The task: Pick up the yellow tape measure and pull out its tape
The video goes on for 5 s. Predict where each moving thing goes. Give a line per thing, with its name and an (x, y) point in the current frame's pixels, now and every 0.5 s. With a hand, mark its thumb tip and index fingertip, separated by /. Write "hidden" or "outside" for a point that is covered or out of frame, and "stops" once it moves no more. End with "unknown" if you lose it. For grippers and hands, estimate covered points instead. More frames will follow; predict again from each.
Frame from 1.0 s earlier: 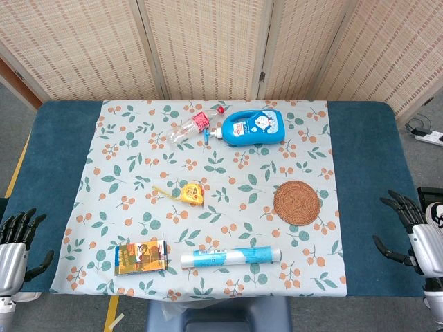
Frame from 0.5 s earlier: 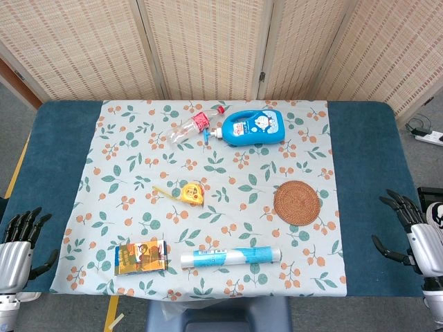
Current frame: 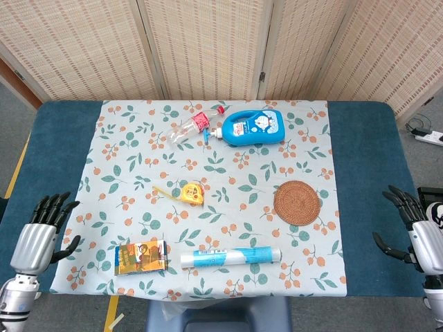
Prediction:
yellow tape measure: (192, 194) (192, 194) (192, 194) (192, 194) (193, 193) (194, 193) (195, 193) (204, 196) (215, 196) (218, 196) (220, 197)
left robot hand: (79, 237)/(79, 203) (144, 224)/(154, 193) (171, 216)/(182, 184) (184, 208)/(195, 177) (189, 204)/(197, 176) (191, 203)/(198, 179) (193, 203)/(197, 181) (202, 207)/(206, 181) (213, 210)/(216, 182) (216, 210)/(219, 182) (218, 210)/(221, 182)
right robot hand: (374, 233)/(383, 192) (375, 230)/(385, 190) (377, 229)/(387, 189) (381, 228)/(391, 188) (385, 228)/(396, 188) (387, 229)/(398, 189) (378, 230)/(387, 190) (313, 225)/(314, 182) (260, 214)/(257, 172) (238, 210)/(233, 168) (231, 207)/(226, 166)

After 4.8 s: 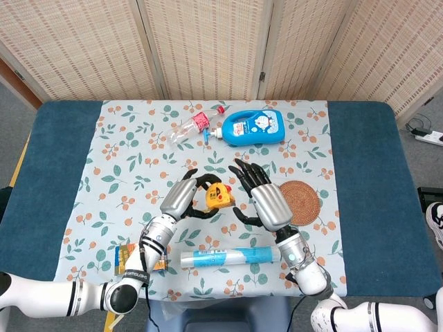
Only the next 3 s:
yellow tape measure: (219, 196) (220, 197) (216, 195) (215, 193) (214, 191) (205, 188) (190, 186)
left robot hand: (218, 210)/(221, 182) (219, 210)/(221, 183) (215, 208)/(218, 181) (214, 206)/(216, 179) (213, 205)/(215, 177) (205, 201)/(206, 174) (189, 198)/(191, 172)
right robot hand: (234, 207)/(229, 167) (228, 207)/(223, 166) (235, 200)/(233, 158) (238, 193)/(234, 172) (238, 189)/(237, 183) (249, 187)/(249, 183) (283, 178)/(283, 174)

